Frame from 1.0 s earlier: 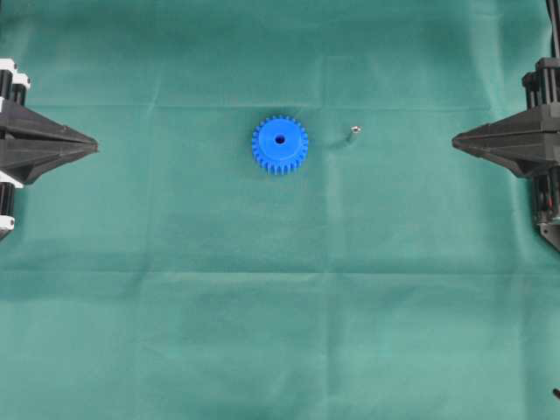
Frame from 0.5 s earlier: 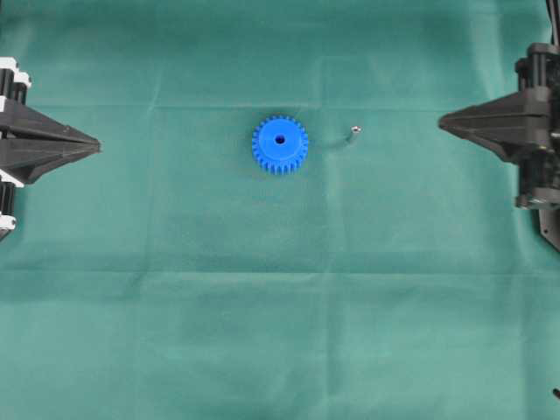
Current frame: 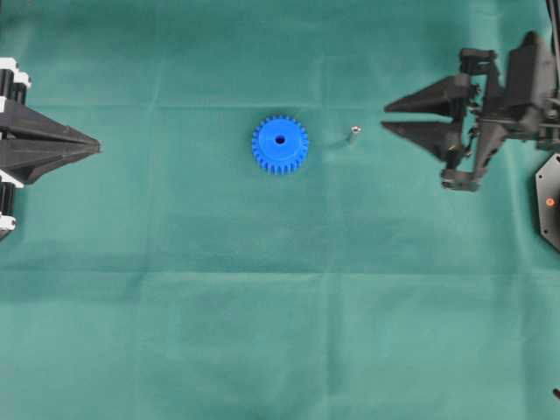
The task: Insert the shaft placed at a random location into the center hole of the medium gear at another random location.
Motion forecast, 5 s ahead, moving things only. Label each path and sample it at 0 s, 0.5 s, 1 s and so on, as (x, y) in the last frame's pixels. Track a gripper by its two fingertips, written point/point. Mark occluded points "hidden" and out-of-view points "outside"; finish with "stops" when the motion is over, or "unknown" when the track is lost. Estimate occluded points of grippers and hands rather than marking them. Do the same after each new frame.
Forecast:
small metal shaft: (354, 134) (354, 134) (354, 133) (353, 132) (353, 130) (359, 117) (338, 121) (288, 124) (275, 126) (277, 131) (278, 130)
robot's right gripper: (376, 129)/(381, 99) (351, 140)/(364, 91) (342, 146)/(355, 102) (347, 129)/(348, 122) (346, 127)/(347, 120) (351, 113)/(353, 105) (329, 118)/(330, 110) (276, 122)/(277, 114) (263, 123)/(265, 115) (265, 129)/(266, 122) (263, 130)/(265, 122)

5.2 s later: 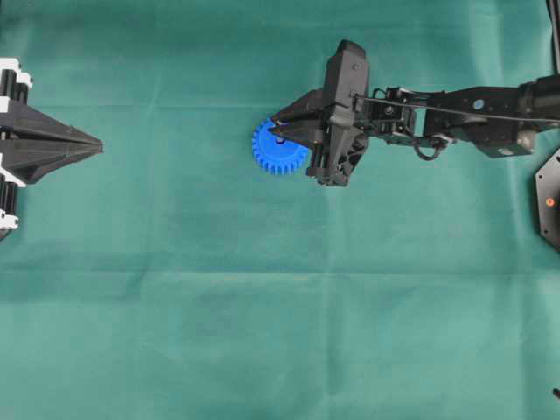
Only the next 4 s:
robot's right gripper: (266, 128)/(268, 121) (269, 122)/(271, 114) (268, 131)/(269, 123) (269, 136)/(270, 128) (269, 140)/(271, 132) (269, 140)/(271, 132) (265, 159)/(273, 113) (286, 152)/(295, 104) (327, 156)/(336, 107)

